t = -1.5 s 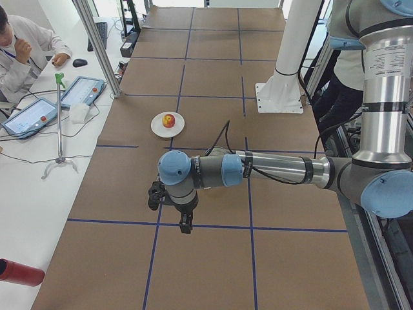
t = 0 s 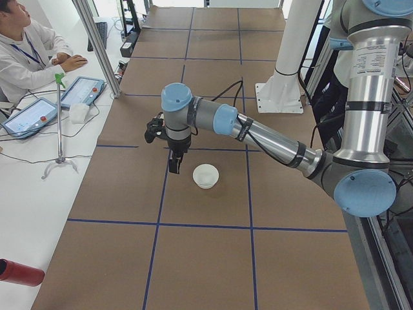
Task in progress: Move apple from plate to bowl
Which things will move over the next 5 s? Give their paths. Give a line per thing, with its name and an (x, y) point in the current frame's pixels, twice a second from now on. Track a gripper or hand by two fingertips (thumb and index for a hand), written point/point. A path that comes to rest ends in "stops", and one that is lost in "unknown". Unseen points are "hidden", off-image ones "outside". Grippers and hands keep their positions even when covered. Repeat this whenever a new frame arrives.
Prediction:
red-yellow apple: hidden hidden (168, 121) (168, 121) (168, 121) (168, 121) (168, 121) (168, 120) (168, 119) (168, 119) (175, 127)
seated person's right hand (as first seen in image): (53, 61)/(56, 64) (56, 56)/(60, 58) (59, 51)/(65, 51) (83, 37)/(88, 33) (85, 36)/(90, 31) (85, 35)/(90, 31) (86, 35)/(90, 30) (83, 35)/(87, 32) (74, 36)/(78, 36) (65, 39)/(69, 42) (57, 53)/(59, 57)
robot's left gripper: (177, 173)/(185, 154) (175, 135)/(181, 119) (180, 114)/(183, 100) (178, 117)/(180, 103) (175, 117)/(176, 105) (171, 122)/(173, 111) (170, 125)/(172, 114) (169, 127)/(171, 116) stops

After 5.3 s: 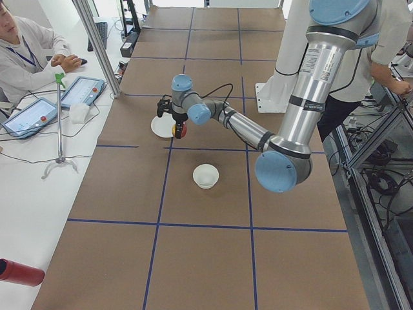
red-yellow apple: (179, 130) (190, 152) (201, 172) (199, 172) (198, 173) (201, 173) (204, 174) (208, 175) (211, 176) (210, 176) hidden
standing person's right hand: (408, 86)/(408, 92) (408, 82)/(407, 88) (407, 78)/(407, 84) (409, 76)/(409, 82) (410, 75)/(412, 81) (411, 75)/(412, 81) (411, 76)/(412, 82) (411, 77)/(412, 83) (411, 79)/(412, 85) (411, 83)/(412, 89) outside
robot's left gripper: (178, 138)/(180, 127) (193, 168)/(197, 157) (200, 181)/(204, 169) (200, 182)/(203, 169) (198, 181)/(200, 168) (203, 181)/(205, 169) (203, 181)/(205, 169) (206, 182)/(208, 169) (206, 182)/(209, 166) (206, 168)/(210, 150) (191, 182)/(195, 162)

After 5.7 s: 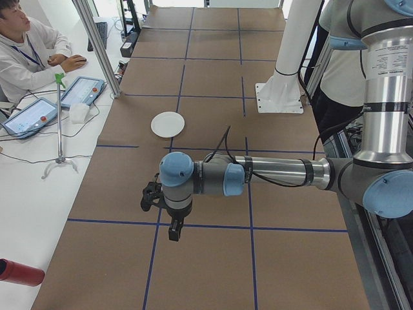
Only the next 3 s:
robot's left gripper: (180, 245)/(186, 220) (178, 251)/(182, 224) (172, 245)/(175, 218) (170, 243)/(174, 216) (169, 242)/(173, 216) stops

